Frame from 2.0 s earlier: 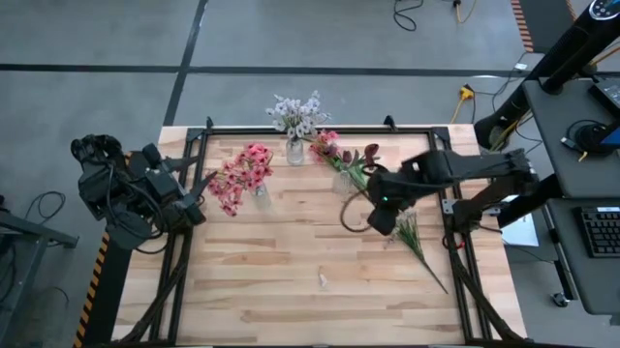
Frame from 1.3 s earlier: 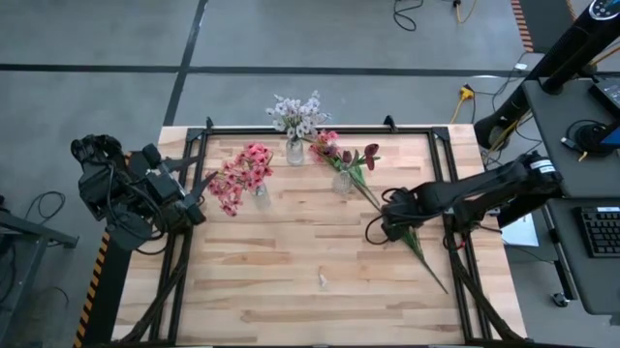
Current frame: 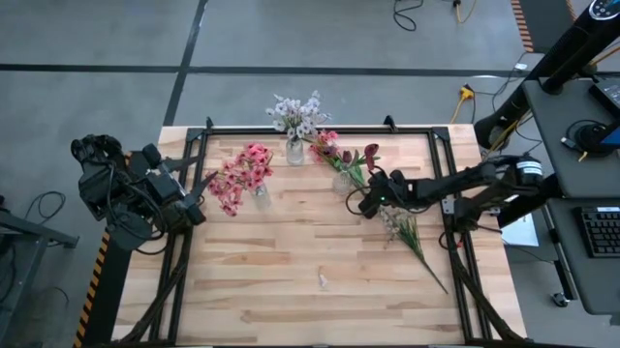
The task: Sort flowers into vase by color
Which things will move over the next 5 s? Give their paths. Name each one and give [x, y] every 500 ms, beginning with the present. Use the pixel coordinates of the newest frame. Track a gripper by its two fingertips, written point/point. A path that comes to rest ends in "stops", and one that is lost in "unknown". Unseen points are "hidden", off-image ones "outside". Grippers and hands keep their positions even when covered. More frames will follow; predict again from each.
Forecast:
dark red tulip: [355, 177] [355, 177] [360, 173] [361, 172] [361, 171] [361, 170] [361, 170] [366, 162] [379, 143] [392, 123] [395, 97]
pink flower sprig: [344, 168] [344, 168] [352, 166] [354, 165] [356, 164] [357, 163] stops
robot's right gripper: [364, 194]/[371, 187] [363, 194]/[367, 190] [376, 191]/[377, 190] [374, 187]/[375, 186] [371, 193]/[376, 190] [375, 188]/[382, 185] [375, 192]/[381, 189] [380, 183]/[381, 183] [387, 174]/[387, 174] [394, 140]/[394, 139] [397, 110]/[397, 110]

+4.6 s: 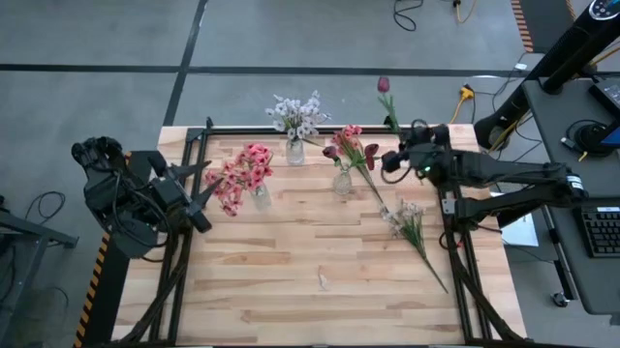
dark red tulip: [394, 119] [396, 98] [393, 111] [369, 147] [358, 140] [347, 133] [340, 129] [339, 127] [339, 123] stops
robot's right gripper: [397, 132]/[397, 132] [392, 109]/[392, 109] [390, 125]/[390, 125] [368, 167]/[368, 167] [346, 178]/[346, 178] [335, 155]/[335, 155] [338, 141]/[338, 141] [335, 138]/[335, 138] [337, 131]/[337, 131] stops

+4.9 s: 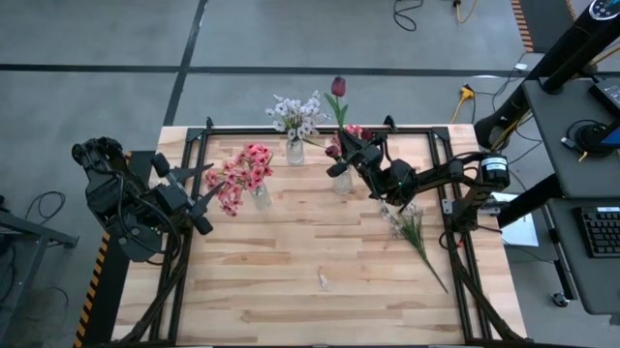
dark red tulip: [341, 119] [341, 119] [341, 118] [340, 117] [338, 118] [353, 162] stops
robot's right gripper: [338, 128]/[339, 128] [338, 128]/[338, 128] [338, 127]/[338, 127] [338, 126]/[338, 125] [337, 127]/[339, 125] [335, 128]/[339, 125] [336, 145]/[340, 141] [344, 162]/[351, 152] [348, 177]/[354, 167] [349, 172]/[352, 168] [351, 168]/[351, 168]

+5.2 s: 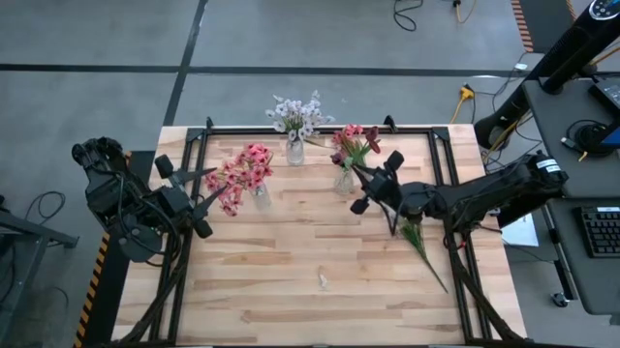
dark red tulip: [353, 163] [356, 156] [336, 146] [319, 163] [308, 162] [305, 162] [298, 169] [300, 195] [308, 211] [301, 212] [301, 216]
robot's left gripper: [218, 169]/[227, 185] [223, 177]/[230, 193] [252, 205]/[253, 222] [296, 162]/[295, 184] [312, 151]/[314, 172] [313, 160]/[313, 162] [306, 162]/[307, 163] [314, 198]/[314, 198] [314, 220]/[314, 221] stops
robot's right gripper: [351, 164]/[351, 164] [351, 141]/[351, 141] [357, 146]/[357, 146] [349, 181]/[349, 181] [336, 188]/[336, 188] [337, 182]/[337, 182] [358, 158]/[368, 145] [338, 218]/[337, 213] [325, 208]/[321, 206] [322, 206]/[317, 203] [313, 198]/[313, 198]

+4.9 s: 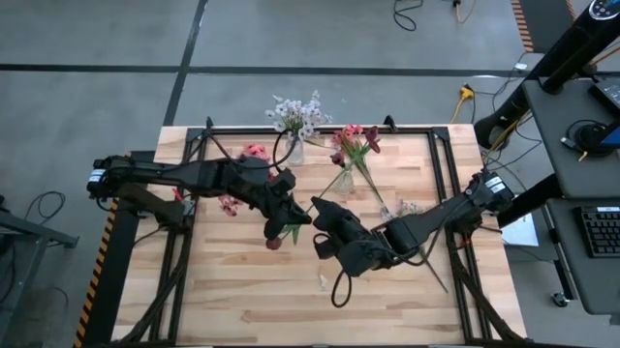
dark red tulip: [301, 216] [298, 217] [302, 210] [323, 183] [350, 166] [367, 157] [361, 151] [363, 143] [364, 136] [358, 132] [352, 134]
robot's left gripper: [311, 221]/[311, 221] [310, 218]/[310, 222] [298, 205]/[293, 220] [272, 175]/[267, 197] [265, 186]/[260, 208] [245, 179]/[243, 202] [253, 181]/[253, 202] [249, 170]/[251, 191] [244, 159]/[249, 180] stops
robot's right gripper: [315, 198]/[313, 197] [314, 197]/[314, 197] [323, 187]/[322, 187] [329, 177]/[329, 176] [347, 183]/[347, 182] [361, 167]/[361, 167] [353, 161]/[353, 161] [356, 145]/[356, 145] [356, 142]/[356, 142] [354, 140]/[354, 140] [346, 141]/[346, 141]

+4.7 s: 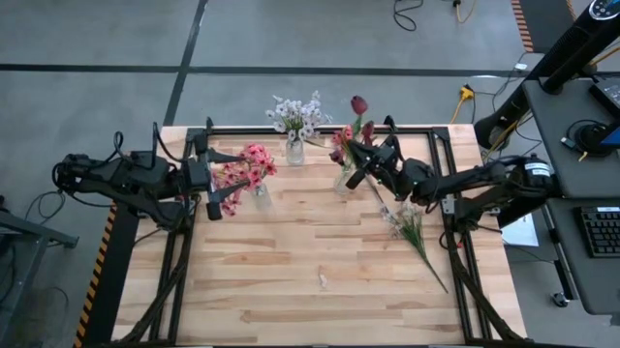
dark red tulip: [354, 132] [352, 134] [350, 142] [348, 149] [346, 155] stops
robot's left gripper: [247, 160]/[251, 181] [247, 161]/[251, 182] [247, 161]/[251, 182] [247, 161]/[251, 182] [247, 162]/[251, 182] [243, 156]/[248, 177] [230, 143]/[235, 166] [234, 148]/[238, 170] stops
robot's right gripper: [347, 141]/[347, 141] [346, 141]/[346, 141] [345, 144]/[345, 144] [344, 145]/[346, 143] [342, 150]/[348, 143] [348, 158]/[353, 150] [367, 181]/[371, 174] [377, 195]/[384, 187] [370, 191]/[380, 184] [366, 187]/[375, 181] [368, 189]/[375, 184]

